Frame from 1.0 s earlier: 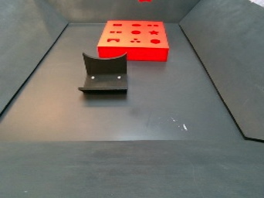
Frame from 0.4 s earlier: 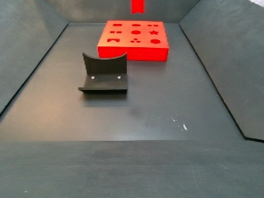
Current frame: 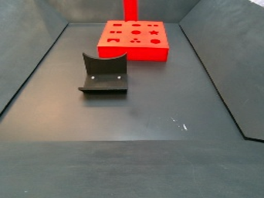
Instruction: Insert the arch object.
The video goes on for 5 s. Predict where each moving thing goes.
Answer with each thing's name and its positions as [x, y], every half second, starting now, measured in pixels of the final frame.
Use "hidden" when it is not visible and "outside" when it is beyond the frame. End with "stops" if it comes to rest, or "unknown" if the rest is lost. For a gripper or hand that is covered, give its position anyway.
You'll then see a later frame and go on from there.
red arch peg: [130, 5] [122, 9] [110, 9] [107, 8] [107, 12] [108, 15] [109, 18] [110, 21] [111, 21] [109, 22] [111, 23]

